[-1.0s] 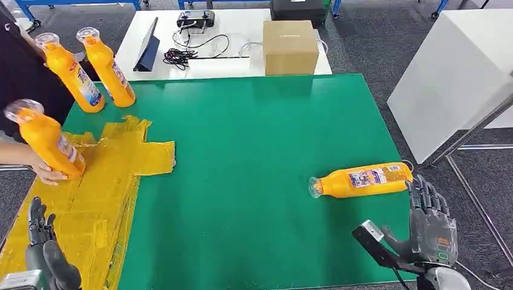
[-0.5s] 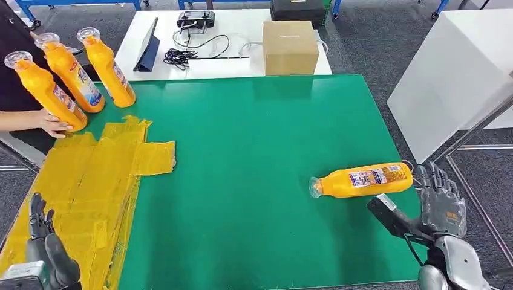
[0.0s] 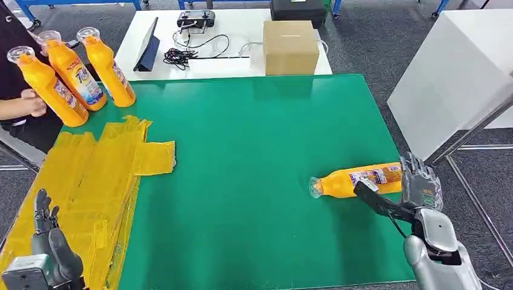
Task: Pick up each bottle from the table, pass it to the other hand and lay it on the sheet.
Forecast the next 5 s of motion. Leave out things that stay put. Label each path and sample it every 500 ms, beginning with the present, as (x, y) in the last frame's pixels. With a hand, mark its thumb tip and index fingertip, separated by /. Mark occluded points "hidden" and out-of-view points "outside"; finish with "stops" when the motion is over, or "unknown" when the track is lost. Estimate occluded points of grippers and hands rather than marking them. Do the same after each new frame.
orange bottle with clear cap: (365, 180) (365, 180) (359, 177) (357, 176) (342, 178) (235, 208) (200, 211) (179, 217) (157, 226) (135, 236) (125, 244)
left robot hand: (54, 230)/(41, 191) (49, 230)/(37, 191) (41, 230)/(29, 192) (41, 229)/(30, 191) (56, 232)/(60, 189) (130, 244)/(113, 184) (173, 249)/(134, 184) (176, 249)/(131, 183) (171, 249)/(125, 182) (167, 249)/(119, 181) (156, 255)/(107, 195)
right robot hand: (383, 200)/(402, 158) (370, 193)/(380, 158) (366, 190)/(373, 164) (365, 189)/(371, 165) (350, 192)/(356, 166) (260, 225)/(255, 185) (229, 231)/(221, 187) (212, 235)/(203, 190) (194, 241)/(184, 195) (176, 248)/(165, 199) (168, 256)/(155, 210)

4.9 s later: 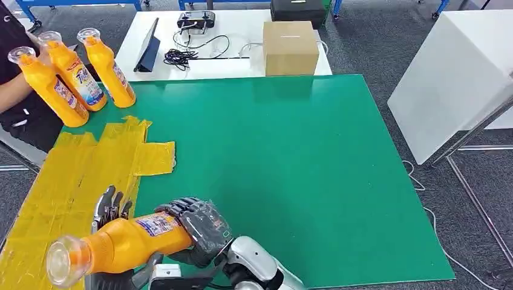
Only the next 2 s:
orange bottle with clear cap: (127, 244) (120, 246) (119, 246) (103, 233) (106, 220)
left robot hand: (158, 256)/(110, 187) (149, 253)/(95, 224) (147, 253)/(94, 223) (139, 231)/(97, 204) (139, 228)/(120, 192)
right robot hand: (168, 255)/(156, 209) (164, 260)/(151, 214) (163, 260)/(150, 215) (181, 254)/(188, 196) (197, 242)/(204, 185)

